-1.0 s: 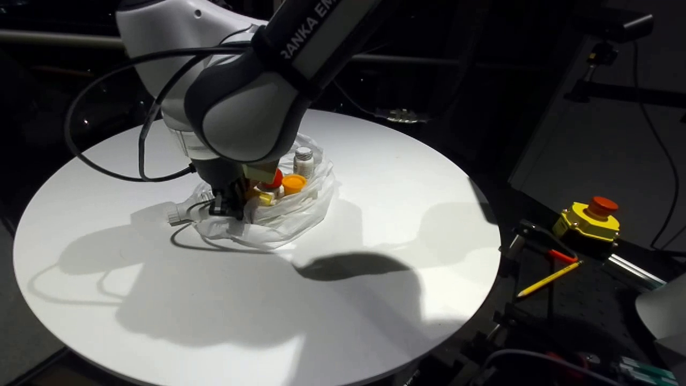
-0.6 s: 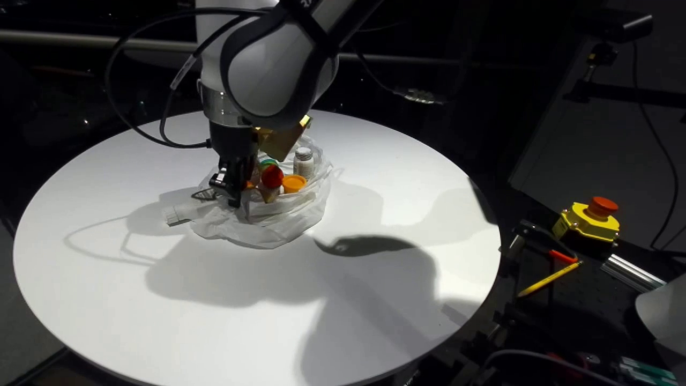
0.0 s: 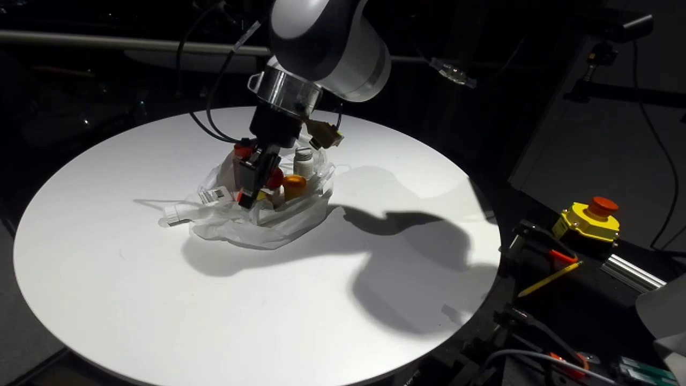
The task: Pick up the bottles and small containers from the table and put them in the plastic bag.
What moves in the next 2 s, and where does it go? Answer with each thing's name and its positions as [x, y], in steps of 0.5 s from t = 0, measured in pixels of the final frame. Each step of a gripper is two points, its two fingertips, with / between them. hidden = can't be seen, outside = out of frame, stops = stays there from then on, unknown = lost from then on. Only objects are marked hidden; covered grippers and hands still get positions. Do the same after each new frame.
gripper: [247, 205]/[245, 207] [255, 192]/[254, 192] [222, 172]/[221, 172] [195, 110]/[194, 110] [265, 59]/[264, 59]

